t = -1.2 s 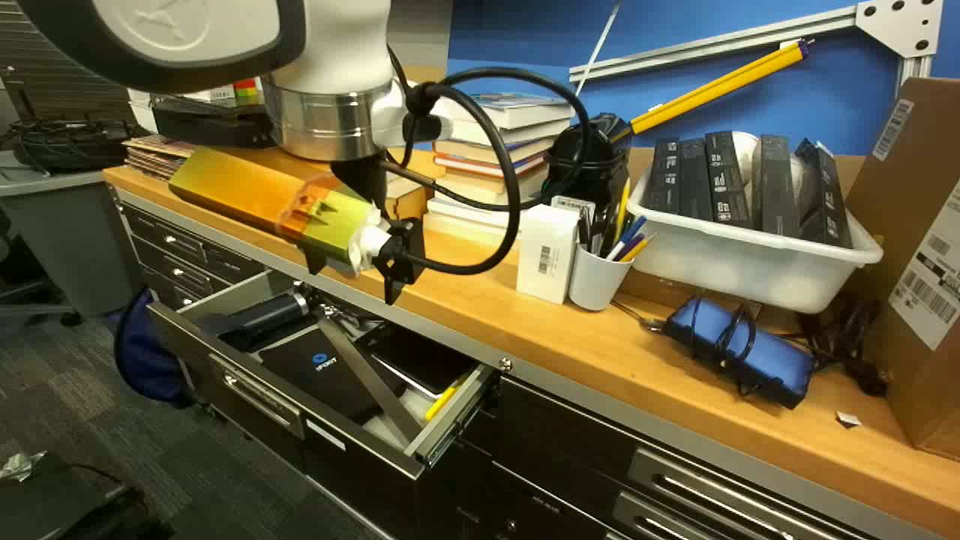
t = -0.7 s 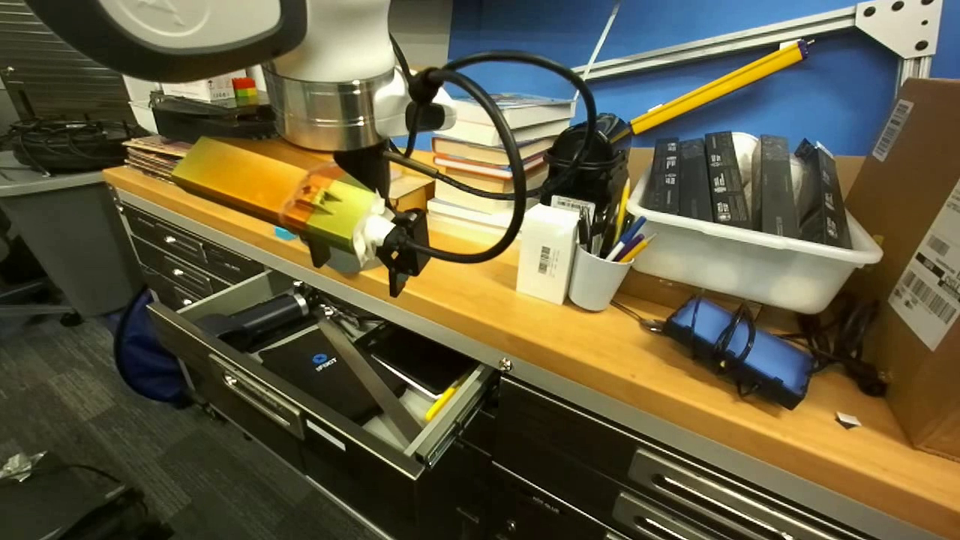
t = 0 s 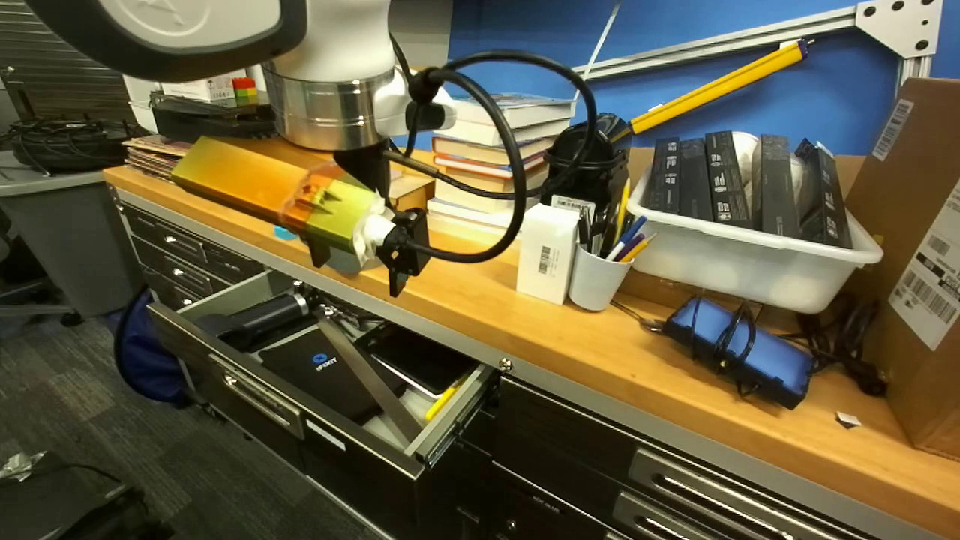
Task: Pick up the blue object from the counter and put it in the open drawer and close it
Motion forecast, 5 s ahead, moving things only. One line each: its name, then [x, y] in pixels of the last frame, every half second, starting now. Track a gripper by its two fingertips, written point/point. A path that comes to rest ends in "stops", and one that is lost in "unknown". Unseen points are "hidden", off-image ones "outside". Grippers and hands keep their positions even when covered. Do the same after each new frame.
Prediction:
blue toy block: [295, 228] [295, 228] [295, 228] [295, 228] [295, 228] [295, 228] [295, 228] [293, 230] [282, 243] [290, 283] [310, 342]
gripper: [396, 291]/[326, 266] [394, 291]/[324, 266] [352, 247]/[288, 237] [324, 232]/[270, 222] [289, 236]/[235, 224] [301, 232]/[257, 226] [311, 234]/[272, 228] [312, 234]/[290, 230] [297, 243]/[279, 241] [290, 283]/[269, 281] [314, 350]/[291, 347]

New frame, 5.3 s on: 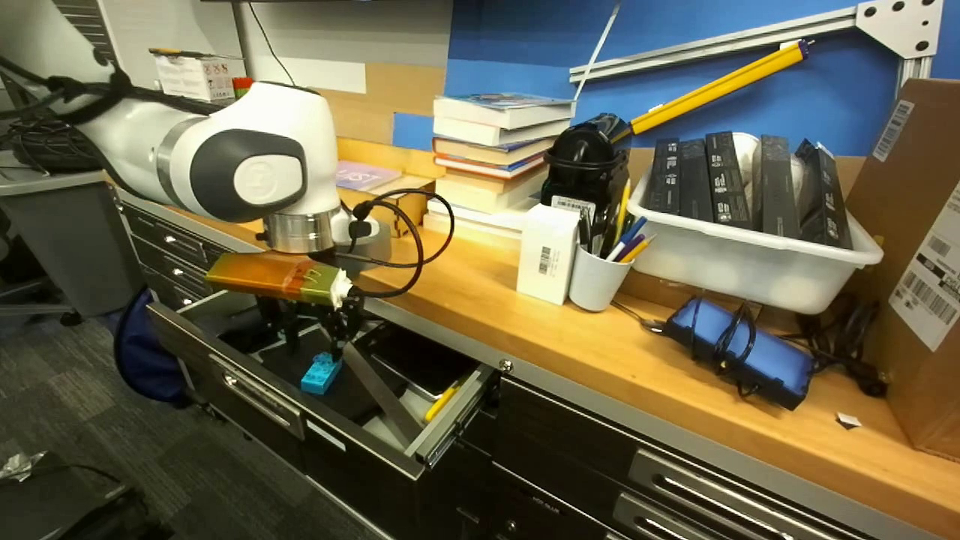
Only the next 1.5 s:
gripper: [335, 358]/[296, 353] [334, 351]/[277, 338] [290, 392]/[236, 361] [263, 438]/[215, 397]

